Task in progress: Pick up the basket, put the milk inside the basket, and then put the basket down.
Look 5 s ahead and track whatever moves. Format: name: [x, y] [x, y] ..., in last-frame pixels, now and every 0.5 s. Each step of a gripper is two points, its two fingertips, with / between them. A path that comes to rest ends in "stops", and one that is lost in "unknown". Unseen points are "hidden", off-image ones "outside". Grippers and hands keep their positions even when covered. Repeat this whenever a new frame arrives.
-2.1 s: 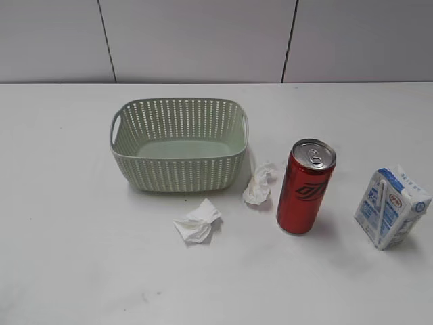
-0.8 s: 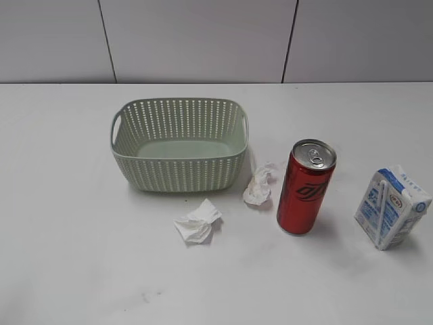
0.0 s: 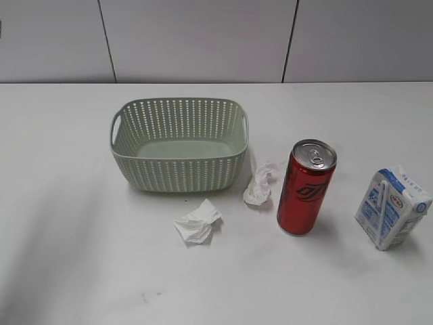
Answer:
green plastic basket: [179, 145] [179, 145] [179, 145] [180, 147] [182, 148] [173, 125] [144, 160] [149, 204] [158, 221] stops
robot's left gripper: outside [39, 66]/[72, 67] [97, 117]/[126, 119] [110, 140]/[136, 141] [130, 139]/[131, 139] [108, 109]/[108, 109] [60, 162]/[60, 162] [75, 206]/[75, 206] [85, 204]/[85, 204] stops
robot's right gripper: outside outside outside outside outside outside outside outside outside [405, 192]/outside [385, 210]/[419, 199]

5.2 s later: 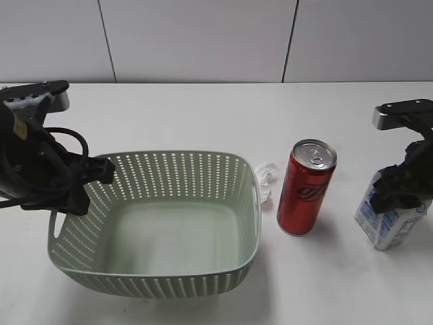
green plastic basket: [157, 224] [160, 223] [160, 224] [160, 224] [158, 225] [156, 227] [151, 237] [144, 248] [144, 249] [149, 242] [154, 234]
blue and white milk carton: [392, 209] [407, 188] [396, 126] [353, 85] [211, 136] [195, 203] [183, 221] [176, 231] [175, 232] [178, 224] [182, 216]
robot's left gripper: [83, 205]/[83, 205] [84, 206]/[84, 206] [91, 206]/[91, 206] [85, 208]/[85, 208] [83, 208]/[83, 208] [83, 208]/[83, 208] [78, 214]/[78, 214] [71, 222]/[71, 222] [70, 224]/[70, 224] [79, 213]/[79, 213] [80, 212]/[81, 212]
robot's right gripper: [385, 208]/[408, 202] [406, 186]/[426, 180] outside [347, 75]/[368, 68] [181, 139]/[203, 124] [175, 199]/[194, 184] [154, 197]/[197, 167] [248, 100]/[289, 85] [426, 94]/outside outside outside

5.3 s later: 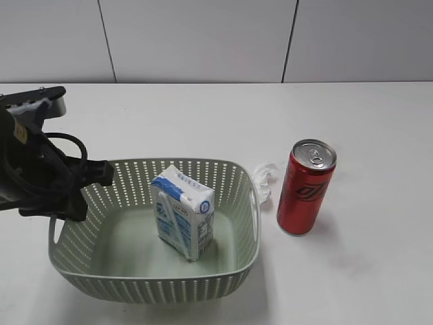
green plastic basket: [156, 230] [169, 194] [182, 157] [196, 132] [200, 138] stops
blue and white milk carton: [183, 212] [192, 178] [201, 144] [211, 122] [215, 125] stops
robot's left gripper: [81, 212]/[81, 212] [69, 188]/[69, 188] [108, 121]/[108, 121] [139, 121]/[139, 121] [129, 116]/[158, 113] [70, 65]/[108, 66] outside/[35, 73] outside outside outside outside

